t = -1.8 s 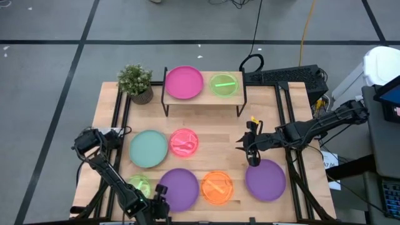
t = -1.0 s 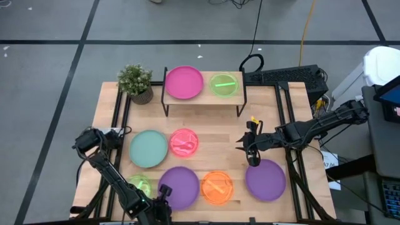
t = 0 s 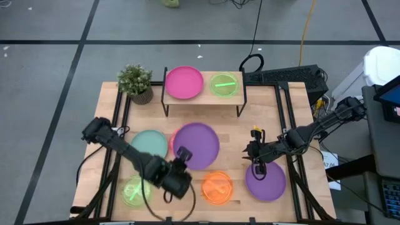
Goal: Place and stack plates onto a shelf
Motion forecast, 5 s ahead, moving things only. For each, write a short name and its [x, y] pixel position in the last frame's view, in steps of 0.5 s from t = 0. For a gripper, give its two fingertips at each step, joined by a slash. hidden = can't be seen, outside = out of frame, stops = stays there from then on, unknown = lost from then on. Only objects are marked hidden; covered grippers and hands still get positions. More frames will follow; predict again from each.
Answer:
purple plate: [196, 146] [191, 117] [185, 89] [185, 85] stops
robot's left gripper: [186, 165]/[186, 165] [185, 128]/[185, 129] [184, 108]/[184, 108] [187, 101]/[187, 101] [186, 98]/[186, 99] [186, 96]/[186, 99] [183, 94]/[185, 102] [187, 122]/[189, 130] [182, 150]/[183, 159] [180, 155]/[181, 164] [182, 157]/[182, 166]
robot's right gripper: [242, 157]/[242, 152] [242, 157]/[242, 152] [243, 158]/[242, 153] [244, 160]/[243, 155] [244, 159]/[243, 155] [244, 159]/[243, 155] [243, 159]/[243, 155] [238, 176]/[237, 171] [232, 196]/[230, 191] [232, 201]/[230, 197] [233, 196]/[230, 193]

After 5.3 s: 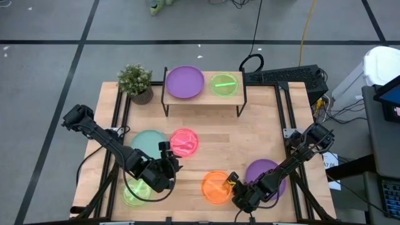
orange translucent plate: [217, 187] [219, 183] [218, 181] [218, 178] [216, 169] [213, 159] [211, 149] [212, 131] [214, 111] [217, 97] [222, 87]
robot's right gripper: [233, 194]/[231, 192] [232, 194]/[231, 193] [230, 192]/[230, 192] [229, 190]/[229, 190] [227, 184]/[227, 184] [223, 174]/[223, 174] [220, 161]/[220, 161] [219, 145]/[219, 145] [221, 125]/[221, 125] [223, 110]/[223, 110] [226, 100]/[226, 100]

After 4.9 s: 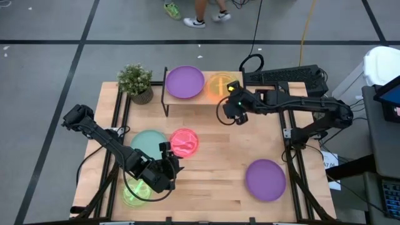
robot's left gripper: [183, 158]/[184, 167] [183, 158]/[184, 167] [183, 158]/[184, 167] [183, 158]/[184, 167] [183, 158]/[184, 167] [183, 159]/[184, 168] [182, 163]/[182, 172] [180, 167]/[180, 176] stops
robot's right gripper: [226, 101]/[226, 101] [227, 96]/[227, 96] [224, 98]/[224, 98] [227, 97]/[227, 97] [225, 96]/[225, 96] [224, 99]/[224, 94] [221, 118]/[222, 112] [225, 147]/[224, 141] [237, 167]/[236, 161] [241, 180]/[241, 174] [249, 190]/[250, 184]

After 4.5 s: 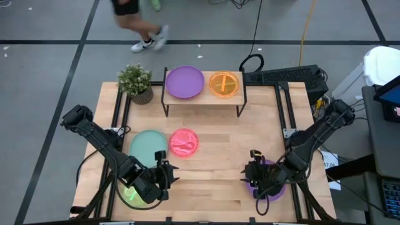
purple plate: [265, 180] [265, 180] [265, 180] [265, 180] [265, 179] [260, 169] [254, 165] [244, 167] [229, 165] [218, 166] [212, 169]
robot's left gripper: [179, 169]/[179, 178] [178, 170]/[179, 179] [180, 166]/[181, 175] [180, 166]/[181, 175] [180, 166]/[181, 175] [180, 166]/[181, 175] [180, 166]/[181, 175] [187, 169]/[187, 178] [197, 179]/[195, 187] [200, 176]/[197, 184] [197, 172]/[193, 179]
robot's right gripper: [241, 180]/[241, 174] [249, 190]/[250, 184] [253, 190]/[254, 185] [250, 194]/[251, 188] [250, 193]/[250, 187] [253, 188]/[253, 186] [255, 185]/[255, 185] [248, 186]/[248, 186] [235, 183]/[235, 183] [228, 183]/[228, 183] [225, 187]/[225, 187]

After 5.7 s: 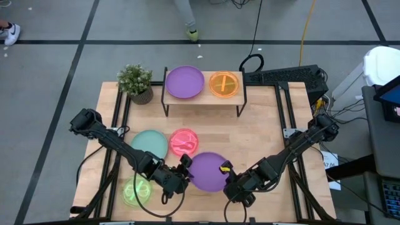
purple plate: [209, 172] [208, 172] [207, 171] [210, 157] [212, 143] [210, 116] [200, 84] [193, 80] [190, 81] [187, 79] [185, 79]
robot's left gripper: [194, 176]/[192, 179] [192, 179]/[192, 181] [191, 182]/[191, 182] [193, 183]/[192, 183] [196, 169]/[196, 170] [201, 131]/[201, 131] [190, 100]/[190, 100] [185, 98]/[185, 99] [180, 95]/[180, 97] [178, 93]/[178, 94] [175, 93]/[174, 94]
robot's right gripper: [225, 187]/[224, 187] [222, 184]/[222, 183] [219, 182]/[218, 179] [223, 178]/[222, 167] [232, 175]/[232, 164] [242, 179]/[242, 166] stops

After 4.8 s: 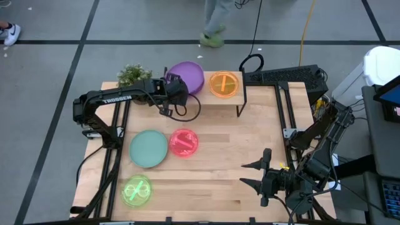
robot's left gripper: [176, 93]/[175, 94] [174, 91]/[174, 94] [175, 91]/[175, 95] [180, 106]/[180, 110] [181, 131]/[181, 136] [184, 146]/[183, 151] [179, 151]/[178, 155] [180, 154]/[179, 158] [182, 153]/[182, 158] [180, 152]/[180, 157] [178, 153]/[178, 158]

